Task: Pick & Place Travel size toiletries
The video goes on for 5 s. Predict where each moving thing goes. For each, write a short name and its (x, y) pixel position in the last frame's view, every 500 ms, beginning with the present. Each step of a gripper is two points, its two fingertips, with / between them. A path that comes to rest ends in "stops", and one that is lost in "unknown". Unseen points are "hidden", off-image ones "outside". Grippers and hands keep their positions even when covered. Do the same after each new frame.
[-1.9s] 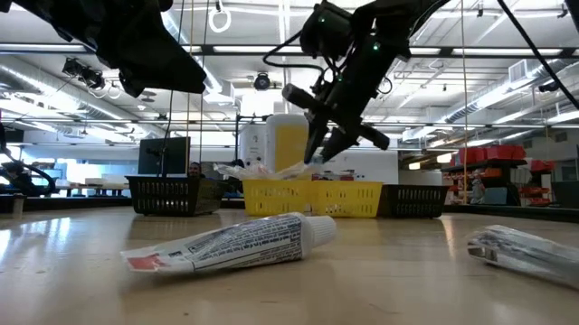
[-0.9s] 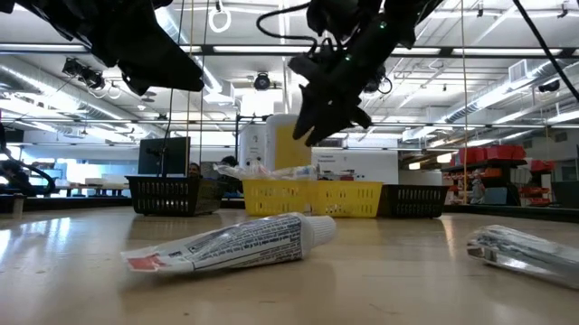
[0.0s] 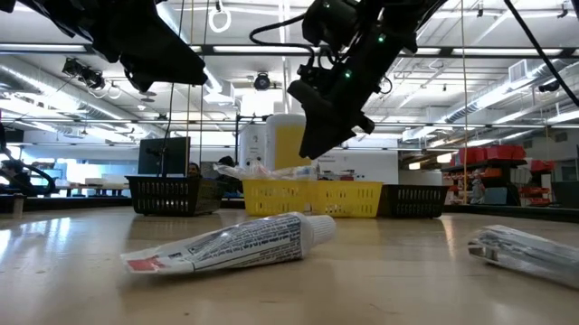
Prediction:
robot's left gripper: (206, 80)/(204, 69) (206, 80)/(204, 69) (206, 81)/(203, 69) (206, 81)/(203, 70) (206, 81)/(203, 70) (216, 60)/(213, 47) (230, 20)/(226, 7) stops
robot's right gripper: (304, 155)/(311, 156) (313, 154)/(320, 154) (304, 163)/(312, 164) (296, 150)/(304, 151) (304, 112)/(307, 123) (309, 37)/(300, 60) (314, 17)/(304, 47) (369, 98)/(338, 130) (305, 107)/(285, 126) (299, 258)/(273, 240) (290, 259)/(272, 247)

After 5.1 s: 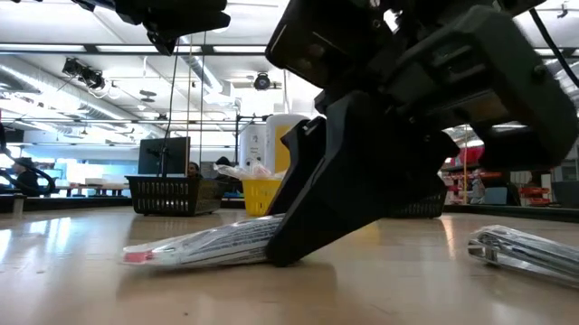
white toothpaste tube: (231, 243) (273, 161) (356, 124) (365, 182) hidden hidden hidden hidden hidden hidden hidden
robot's left gripper: (230, 21)/(226, 6) (229, 23)/(226, 8) (229, 23)/(226, 8) (229, 23)/(226, 8) (229, 23)/(226, 8) (229, 26)/(225, 11) (229, 24)/(225, 9) (229, 24)/(226, 9) (230, 22)/(227, 5) (227, 23)/(223, 6) outside
robot's right gripper: (282, 256)/(267, 246) (285, 168)/(283, 168) (354, 126)/(360, 124) (355, 183)/(362, 182) (345, 188)/(357, 186) (340, 149)/(350, 152) (372, 81)/(373, 100) (474, 39)/(453, 84) (532, 159)/(510, 195) (487, 230)/(478, 250) (507, 258)/(485, 262)

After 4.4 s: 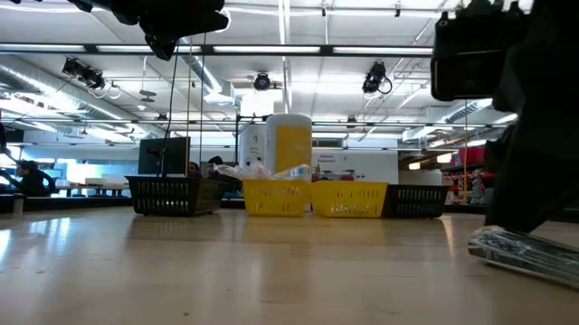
plastic-wrapped metal nail clipper: (530, 256) (539, 255) (547, 253) (554, 252) (554, 252) (551, 252) (513, 250) (482, 247) (450, 232) (396, 204) (313, 153)
robot's left gripper: (228, 24)/(224, 7) outside outside outside outside outside outside outside outside (196, 24)/outside (202, 37)/(195, 14)
robot's right gripper: (502, 221)/(491, 242) (502, 254)/(483, 261) (530, 117)/(461, 143) outside/(511, 159) outside/(505, 213) outside/(553, 247) (556, 266)/(511, 251) (515, 259)/(468, 247) (492, 253)/(467, 248) (396, 211)/(381, 206) (303, 154)/(298, 152)

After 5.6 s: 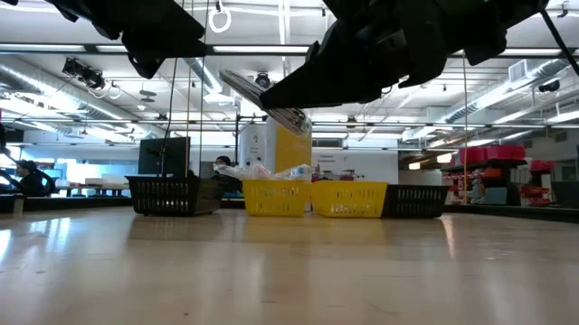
plastic-wrapped metal nail clipper: (265, 102) (261, 107) (252, 94) (249, 78) (251, 89) (243, 91) (237, 88) (233, 92) (208, 124) hidden hidden
robot's left gripper: (207, 52)/(203, 36) (209, 73)/(205, 54) (208, 76)/(205, 57) (208, 78)/(208, 56) (209, 86)/(219, 58) (213, 92)/(226, 64) (219, 94)/(229, 73) (224, 88)/(227, 81) (210, 111)/(214, 108) (177, 148)/(181, 146) (176, 177)/(180, 176)
robot's right gripper: (264, 102)/(262, 103) (259, 106)/(259, 108) (251, 92)/(251, 95) (241, 64)/(242, 67) (248, 81)/(249, 78) (236, 81)/(238, 79) (234, 86)/(237, 84) (235, 87)/(237, 84) (234, 91)/(241, 85) (256, 120)/(265, 112) (257, 120)/(264, 113)

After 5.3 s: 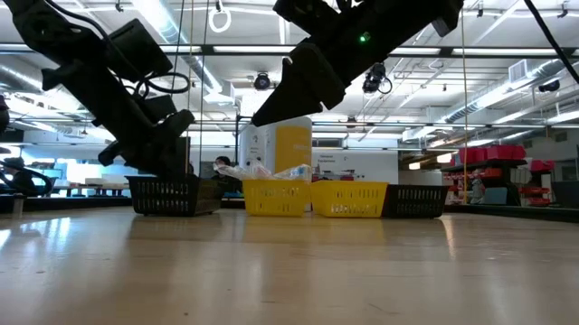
robot's left gripper: (176, 178)/(184, 176) (189, 173)/(200, 168) (220, 137)/(228, 128) (213, 95)/(214, 82) (200, 82)/(197, 68) (202, 83)/(200, 70) stops
robot's right gripper: (256, 120)/(264, 113) (260, 128)/(267, 121) (280, 146)/(290, 144) (322, 165)/(330, 173) outside/(545, 225) outside outside outside outside outside outside

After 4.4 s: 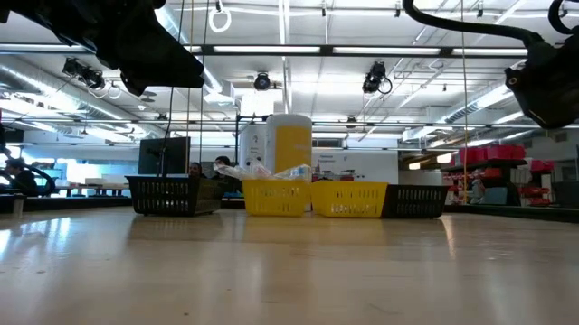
small plastic-wrapped white toiletry: hidden hidden hidden (330, 153) (338, 182) hidden hidden hidden hidden hidden hidden
robot's left gripper: (203, 83)/(202, 71) (203, 83)/(203, 71) (203, 83)/(203, 71) (203, 83)/(203, 71) (203, 83)/(203, 71) (203, 83)/(203, 71) (204, 50)/(203, 36) outside (159, 20)/(152, 8) (150, 51)/(142, 40) (157, 81)/(151, 72)
robot's right gripper: outside outside (352, 173)/(361, 178) (311, 138)/(318, 139) (326, 169)/(333, 170) (325, 177)/(338, 177) (320, 105)/(332, 110) (345, 27)/(349, 36) (384, 46)/(385, 51) (424, 56)/(424, 57) (440, 69)/(440, 69)

